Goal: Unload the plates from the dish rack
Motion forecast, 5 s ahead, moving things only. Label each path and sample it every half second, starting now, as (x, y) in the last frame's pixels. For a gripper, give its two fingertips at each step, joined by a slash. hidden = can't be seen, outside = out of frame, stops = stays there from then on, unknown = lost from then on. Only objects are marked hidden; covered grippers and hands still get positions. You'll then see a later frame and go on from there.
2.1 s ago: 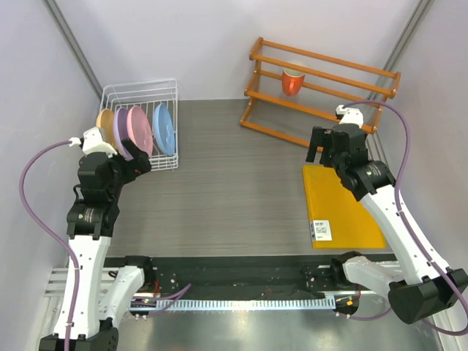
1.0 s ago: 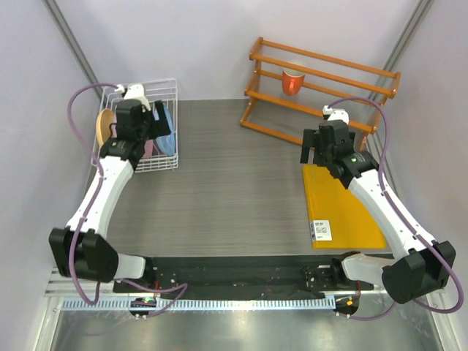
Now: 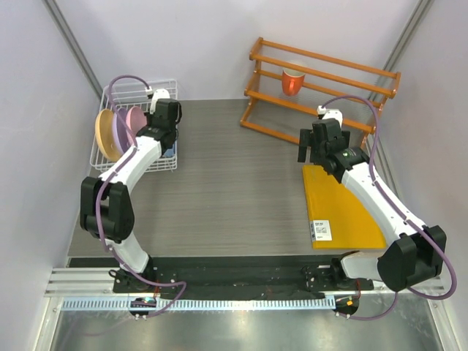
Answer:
blue plate: (164, 129) (167, 119) (182, 112) (217, 149) (237, 158) (246, 165) (251, 176) (254, 187) stops
robot's left gripper: (154, 129)/(154, 129) (151, 118)/(151, 118) (151, 112)/(151, 112) (191, 159)/(191, 159) (208, 158)/(208, 158) (216, 161)/(216, 161) (173, 161)/(201, 154) (136, 162)/(165, 152) (117, 143)/(144, 134) (120, 136)/(144, 130) (130, 132)/(131, 132)
robot's right gripper: (305, 154)/(333, 155) (309, 153)/(337, 155) (303, 150)/(330, 153) (279, 155)/(300, 160) (266, 161)/(285, 166) (269, 171)/(271, 171) (279, 178)/(279, 178) (279, 190)/(279, 190) (280, 178)/(296, 180) (287, 172)/(305, 175) (288, 179)/(306, 181)

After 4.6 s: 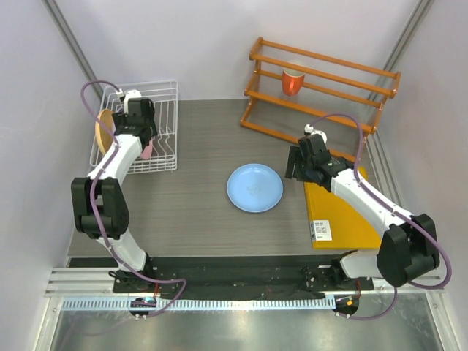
pink plate: (140, 132) (141, 131) (141, 121) (160, 121) (208, 145) (238, 163) (242, 168) (253, 179) (257, 183) (255, 185) (254, 186)
robot's left gripper: (124, 135)/(144, 131) (130, 132)/(130, 132) (130, 119)/(132, 119) (138, 113)/(139, 113) (191, 162)/(192, 162) (217, 166)/(218, 166) (219, 169)/(223, 168) (182, 166)/(209, 160) (137, 159)/(167, 152) (125, 156)/(152, 147) (111, 151)/(136, 144)
robot's right gripper: (287, 173)/(305, 176) (288, 179)/(306, 181) (291, 179)/(309, 181) (289, 171)/(308, 173) (269, 159)/(286, 163) (262, 163)/(277, 167) (270, 170)/(270, 170) (283, 178)/(283, 178) (286, 184)/(287, 184) (276, 180)/(288, 182) (283, 170)/(298, 173)

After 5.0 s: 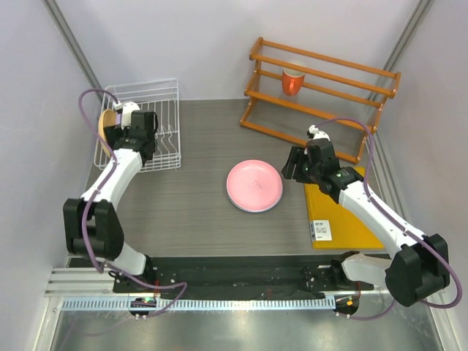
purple plate: (128, 134) hidden hidden hidden hidden (131, 144) (118, 123) (178, 131) (213, 152) (230, 165) (248, 172)
yellow plate: (111, 135) (111, 135) (110, 141) (106, 145) (106, 150) (109, 151) stops
white wire dish rack: (139, 127) (139, 127) (141, 136) (140, 143) stops
robot's left gripper: (111, 150)/(136, 143) (121, 141)/(127, 139) (113, 143)/(113, 143) (105, 145)/(105, 145) (108, 150)/(109, 150) (120, 149)/(120, 149) (105, 129)/(105, 129) (154, 140)/(154, 140) (194, 167)/(195, 167) (202, 174)/(203, 174) (157, 169)/(186, 162)
robot's right gripper: (283, 171)/(298, 174) (283, 180)/(297, 182) (283, 184)/(298, 186) (285, 183)/(299, 185) (286, 183)/(300, 186) (288, 187)/(303, 190) (289, 186)/(305, 189) (274, 164)/(289, 167) (252, 168)/(267, 169) (255, 172)/(255, 172) (274, 178)/(274, 178)

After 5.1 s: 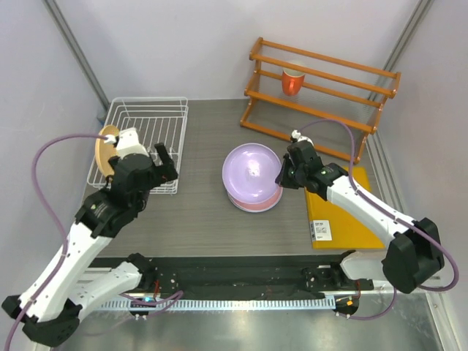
purple plate: (252, 173) (256, 178) (254, 184) stops
yellow plate: (110, 151) (110, 151) (110, 151) (110, 151) hidden hidden (106, 148) (107, 144) (115, 132) (134, 114) (200, 155)
robot's left gripper: (142, 168)/(171, 160) (114, 170)/(145, 160) (108, 168)/(139, 158) (89, 160)/(117, 150) (85, 157)/(107, 149) (95, 154)/(97, 153) (96, 153)/(96, 153) (97, 148)/(97, 148) (92, 145)/(93, 145) (108, 128)/(108, 128) (177, 168)/(177, 168)
robot's right gripper: (279, 180)/(279, 180) (280, 186)/(281, 186) (271, 186)/(285, 190) (284, 181)/(302, 184) (284, 184)/(302, 187) (282, 187)/(300, 190) (282, 190)/(300, 193) (283, 188)/(301, 191) (286, 187)/(304, 190) (286, 181)/(304, 184) (265, 170)/(282, 171)

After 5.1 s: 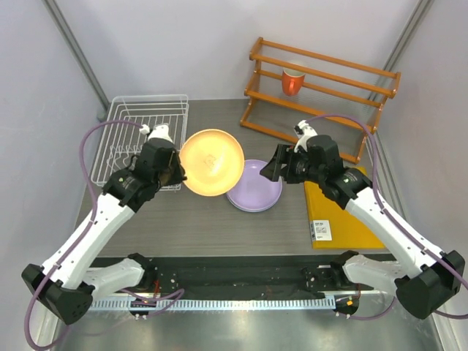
yellow plate: (211, 162) (235, 175) (239, 174) (256, 170) (254, 178) (254, 184) stops
robot's left gripper: (183, 170)/(183, 170) (206, 180)/(206, 180) (195, 177)/(212, 176) (158, 182)/(186, 177) (152, 188)/(180, 184) (153, 186)/(181, 182) (156, 174)/(185, 172) (172, 152)/(202, 154) (158, 158)/(189, 158) stops
robot's right gripper: (262, 171)/(278, 172) (258, 175)/(270, 176) (265, 177)/(265, 177) (285, 177)/(285, 177) (278, 182)/(280, 183) (269, 181)/(284, 185) (292, 167)/(318, 170) (318, 176)/(346, 181) (320, 175)/(347, 182) (319, 172)/(346, 179) (318, 172)/(345, 178)

